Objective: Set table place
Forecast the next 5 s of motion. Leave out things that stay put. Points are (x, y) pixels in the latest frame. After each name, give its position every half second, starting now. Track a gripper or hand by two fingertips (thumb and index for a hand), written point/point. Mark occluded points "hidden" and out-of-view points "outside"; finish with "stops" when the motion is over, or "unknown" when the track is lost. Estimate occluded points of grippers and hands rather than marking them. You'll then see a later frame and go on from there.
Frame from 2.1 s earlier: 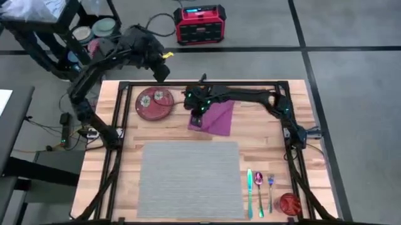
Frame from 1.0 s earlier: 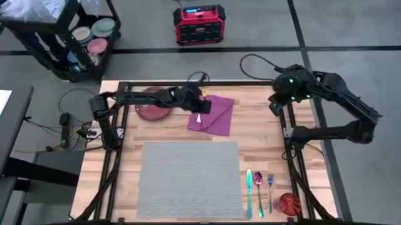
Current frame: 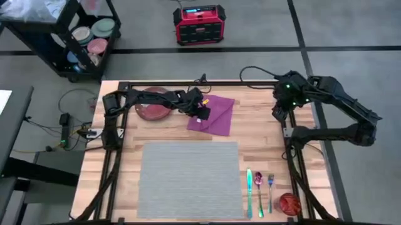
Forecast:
purple napkin: (211, 115) (211, 115) (215, 115) (217, 116) (217, 116) (217, 116) (217, 116) (220, 123) stops
left gripper: (207, 101)/(200, 113) (206, 97)/(201, 109) (208, 96)/(204, 107) (209, 96)/(206, 106) (209, 97)/(207, 101) (214, 97)/(213, 100) (225, 106)/(223, 109) (233, 117)/(231, 122) (235, 116)/(229, 127) (235, 118)/(226, 130) (232, 105)/(222, 116)
right gripper: (280, 114)/(278, 104) (280, 114)/(278, 104) (280, 114)/(278, 104) (280, 114)/(278, 104) (281, 115)/(279, 104) (282, 115)/(280, 105) (282, 116)/(280, 105) (282, 117)/(280, 107) (282, 120)/(280, 109) (283, 121)/(281, 110) (284, 122)/(283, 112)

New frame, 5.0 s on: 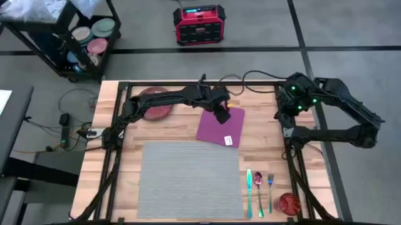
purple napkin: (221, 124) (221, 124) (221, 124) (221, 124) (221, 124) (221, 124) (221, 124) (218, 124) (205, 120) (197, 121) (197, 121)
left gripper: (232, 105)/(222, 116) (236, 112)/(224, 121) (237, 113)/(227, 123) (240, 107)/(233, 119) (238, 109)/(231, 120) (232, 115)/(224, 123) (226, 118)/(219, 125) (220, 119)/(214, 125) (208, 115)/(201, 120) (202, 115)/(195, 120) (204, 113)/(198, 118)
right gripper: (284, 122)/(283, 112) (291, 126)/(289, 115) (292, 126)/(290, 115) (295, 129)/(293, 119) (298, 132)/(296, 122) (299, 133)/(297, 123) (298, 133)/(297, 123) (298, 133)/(296, 123) (299, 133)/(297, 123) (300, 134)/(298, 124) (302, 135)/(300, 125)

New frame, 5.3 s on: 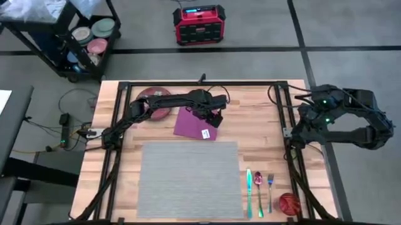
purple napkin: (197, 121) (197, 121) (200, 121) (204, 122) (214, 119) (220, 114) (206, 117) (190, 121) (195, 128) (207, 134) (218, 132)
left gripper: (206, 111)/(199, 116) (202, 109)/(198, 116) (203, 110)/(200, 116) (206, 112)/(203, 115) (212, 109)/(210, 112) (217, 106)/(215, 109) (206, 111)/(204, 113) (193, 116)/(191, 118) (199, 124)/(197, 126) (213, 130)/(211, 133) (232, 128)/(229, 132)
right gripper: (303, 135)/(301, 125) (304, 135)/(302, 125) (304, 135)/(302, 125) (304, 135)/(302, 125) (304, 135)/(302, 125) (308, 135)/(306, 125) (315, 135)/(312, 126) (319, 136)/(316, 127) (321, 136)/(317, 128) (321, 136)/(318, 128) (318, 136)/(314, 127)

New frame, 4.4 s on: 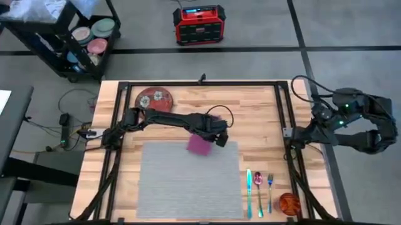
purple napkin: (204, 134) (217, 132) (219, 133) (220, 135) (221, 136) (221, 135) (214, 127) (203, 120) stops
gray placemat: (190, 180) (190, 180) (190, 180) (190, 180) (190, 180) (190, 179) (190, 176) stops
left gripper: (208, 131)/(206, 133) (232, 128)/(229, 132) (233, 127)/(228, 134) (235, 126)/(227, 136) (236, 129)/(225, 140) (230, 143)/(221, 148) (217, 136)/(214, 138) (205, 129)/(201, 133) (191, 141)/(183, 151) (173, 158)/(165, 168) (170, 158)/(162, 170)
right gripper: (321, 136)/(318, 128) (321, 136)/(318, 128) (303, 137)/(300, 127) (285, 137)/(283, 126) (271, 137)/(270, 126) (276, 138)/(275, 127) (276, 138)/(275, 127) (260, 130)/(260, 118) (233, 126)/(234, 115) (225, 139)/(224, 130) (231, 149)/(229, 144)
human hand: outside outside outside outside (9, 7)/(10, 11) (10, 2)/(12, 6) (23, 5)/(24, 12) (33, 7)/(34, 15) (56, 13)/(56, 21) (59, 19)/(57, 27) (56, 17)/(54, 25)

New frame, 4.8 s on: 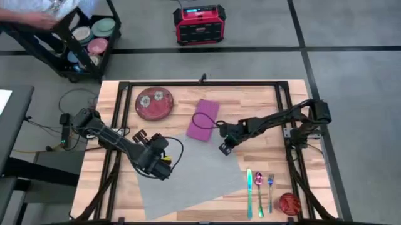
purple napkin: (203, 120) (205, 122) (206, 122) (206, 122) (206, 122) (206, 122) (206, 122) (206, 122) (208, 124) (220, 125) (243, 120)
gray placemat: (187, 171) (192, 177) (196, 180) stops
left gripper: (170, 159)/(162, 170) (170, 158)/(162, 170) (171, 155)/(162, 168) (173, 150)/(164, 162) (173, 147)/(165, 159) (172, 146)/(164, 159) (169, 146)/(161, 158) (169, 146)/(160, 158) (169, 146)/(160, 158) (169, 144)/(161, 157) (169, 142)/(161, 154)
right gripper: (228, 143)/(226, 138) (235, 159)/(233, 154) (237, 156)/(235, 150) (231, 127)/(230, 117) (220, 120)/(220, 109) (217, 117)/(216, 106) (218, 118)/(217, 108) (217, 118)/(216, 111) (218, 117)/(217, 113) (227, 116)/(226, 114) (243, 112)/(242, 109)
human hand: (55, 18)/(53, 26) (58, 14)/(56, 23) (55, 11)/(54, 20) (43, 10)/(44, 17) (49, 19)/(46, 27) (31, 14)/(26, 21) (39, 14)/(36, 22) (26, 14)/(23, 21) (14, 15)/(12, 22) (7, 16)/(6, 24) outside

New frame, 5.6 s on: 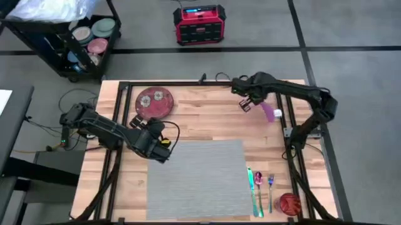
purple napkin: (264, 108) (235, 126) (227, 126) (227, 126) (227, 126) (227, 126) (227, 126) (227, 126) (205, 123) (197, 125) (197, 125)
left gripper: (170, 142)/(162, 154) (170, 143)/(162, 156) (178, 140)/(170, 152) (194, 132)/(188, 142) (211, 117)/(204, 131) (222, 118)/(214, 131) (226, 117)/(218, 128) (231, 124)/(219, 131) (206, 121)/(199, 126) (193, 124)/(185, 128) (192, 118)/(188, 127)
right gripper: (254, 103)/(254, 100) (222, 124)/(222, 122) (218, 120)/(219, 114) (233, 108)/(235, 99) (247, 108)/(248, 98) (262, 107)/(262, 96) (269, 106)/(268, 96) (269, 106)/(268, 96) (270, 109)/(268, 98) stops

